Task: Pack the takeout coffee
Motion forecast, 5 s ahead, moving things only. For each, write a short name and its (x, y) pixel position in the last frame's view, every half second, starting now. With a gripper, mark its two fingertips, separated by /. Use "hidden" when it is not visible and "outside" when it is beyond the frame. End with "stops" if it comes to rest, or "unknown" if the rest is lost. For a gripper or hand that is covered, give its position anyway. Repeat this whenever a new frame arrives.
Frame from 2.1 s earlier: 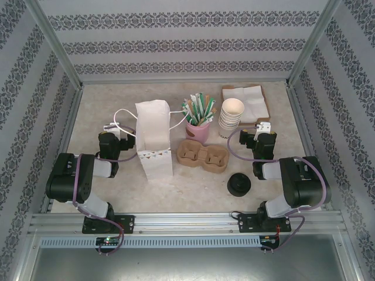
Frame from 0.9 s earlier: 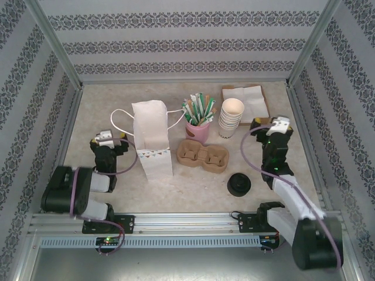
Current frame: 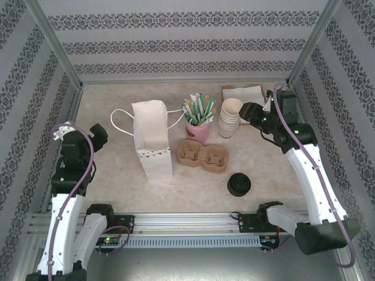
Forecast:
black paper coffee cup: (231, 112) (231, 112) (231, 112) (230, 112) (230, 105) (229, 97) (210, 160) (197, 178) stops
robot's left gripper: (76, 142)/(96, 128) (89, 137)/(108, 128) (87, 133)/(106, 126) (96, 131)/(114, 126) (95, 131)/(114, 126) (95, 134)/(114, 127) (92, 138)/(111, 132) (94, 143)/(112, 137) (96, 145)/(113, 139) (95, 146)/(113, 139) (96, 150)/(114, 142)
robot's right gripper: (243, 110)/(253, 116) (240, 109)/(246, 113) (241, 109)/(245, 112) (242, 109)/(242, 110) (244, 102)/(244, 102) (243, 95)/(244, 95) (223, 154)/(223, 154) (208, 173)/(209, 173) (206, 174)/(209, 174) (210, 170)/(219, 170) (240, 174)/(254, 181)

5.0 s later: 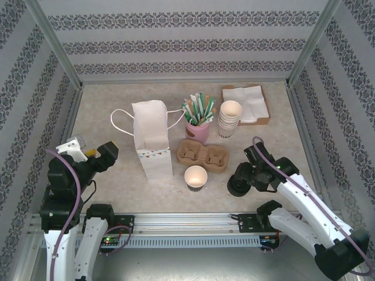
black cup lid: (239, 183) (239, 183) (239, 183) (239, 183) (239, 183) (240, 180) (229, 175) (210, 173) (204, 174) (198, 175) (196, 176)
robot's left gripper: (96, 150)/(114, 142) (98, 153)/(116, 146) (98, 153)/(116, 146) (98, 153)/(116, 146) (98, 153)/(116, 146) (98, 153)/(116, 146) (104, 146)/(118, 142) (115, 147)/(127, 144) stops
robot's right gripper: (240, 175)/(254, 182) (234, 179)/(251, 185) (233, 179)/(250, 184) (232, 180)/(249, 184) (233, 180)/(249, 184) (235, 179)/(250, 184) (226, 170)/(242, 173) (195, 173)/(211, 171) (188, 177)/(204, 174) stops

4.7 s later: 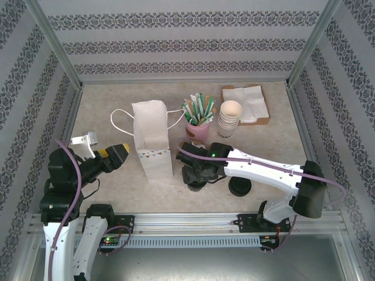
black paper coffee cup: (196, 179) (196, 179) (197, 179) (197, 179) (196, 179) (194, 178) (192, 178) (198, 179) (212, 180) (227, 167) (241, 157)
black cup lid: (196, 176) (196, 176) (197, 176) (197, 176) (196, 176) (194, 175) (192, 175) (198, 176) (213, 177) (227, 164) (242, 154)
robot's right gripper: (189, 177)/(205, 174) (189, 177)/(204, 175) (188, 176)/(204, 174) (191, 177)/(206, 174) (191, 178)/(206, 176) (188, 178)/(203, 177) (184, 178)/(199, 176) (191, 175)/(206, 175) (206, 175)/(221, 175) (219, 163)/(234, 164) (238, 150)/(253, 154)

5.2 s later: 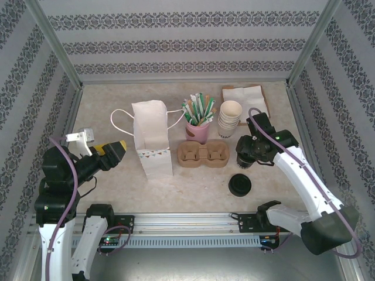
robot's right gripper: (242, 148)/(256, 153) (238, 147)/(254, 153) (236, 148)/(253, 154) (237, 143)/(255, 149) (227, 138)/(244, 134) (211, 150)/(217, 137) (204, 156)/(203, 147) stops

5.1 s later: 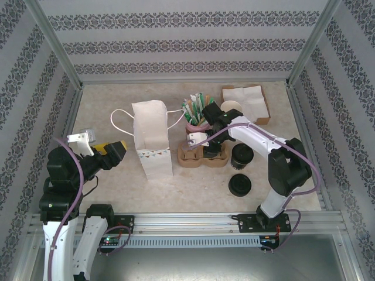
white paper bag with handles: (153, 140) (153, 140) (153, 140) (153, 140) (153, 140) (153, 140) (153, 140) (153, 141) (155, 141) (158, 143) (161, 146)
brown pulp cup carrier: (203, 152) (203, 148) (209, 147) (216, 146) (225, 140) (218, 125) (200, 105) (182, 90) (162, 98) (147, 105) (154, 111)
robot's left gripper: (110, 143)/(125, 142) (110, 143)/(124, 141) (103, 134)/(118, 132) (105, 114)/(120, 109) (114, 118)/(126, 113) (125, 129)/(133, 125) (132, 138)/(139, 134) (137, 144)/(142, 140) (134, 147)/(142, 143) (144, 150)/(149, 146) (160, 156)/(164, 154)
robot's right gripper: (204, 155)/(203, 149) (204, 151)/(203, 144) (207, 151)/(207, 143) (214, 151)/(216, 143) (223, 146)/(229, 141) (228, 123)/(235, 120) (212, 95)/(219, 92) (179, 93)/(186, 89) (147, 106)/(154, 103) (145, 107)/(152, 104) (153, 113)/(160, 111)

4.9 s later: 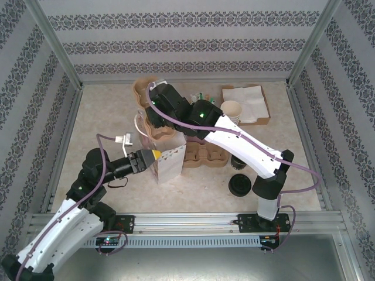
white paper bag with handles: (162, 146) (154, 149) (136, 166) (136, 174) (132, 174) (132, 173) (150, 167) (168, 160) (172, 162) (168, 165) (167, 165)
brown pulp cup carrier: (154, 109) (157, 118) (151, 124) (146, 135) (140, 137) (139, 137) (160, 129) (180, 120) (173, 123) (165, 127) (160, 136)
robot's left gripper: (157, 155)/(161, 153) (153, 154)/(159, 155) (147, 162)/(155, 165) (125, 155)/(138, 161) (107, 148)/(125, 147) (118, 145)/(120, 144) (136, 137)/(137, 137) (153, 131)/(153, 131) (150, 147)/(150, 147) (145, 148)/(146, 148) (136, 151)/(145, 149)
robot's right gripper: (152, 111)/(159, 109) (154, 120)/(160, 117) (149, 126)/(155, 123) (144, 137)/(150, 134) (134, 140)/(139, 137) (132, 141)/(138, 139) (150, 135)/(156, 133) (182, 119)/(188, 117) (170, 128)/(176, 126) (161, 127)/(168, 124) (157, 141)/(163, 139)

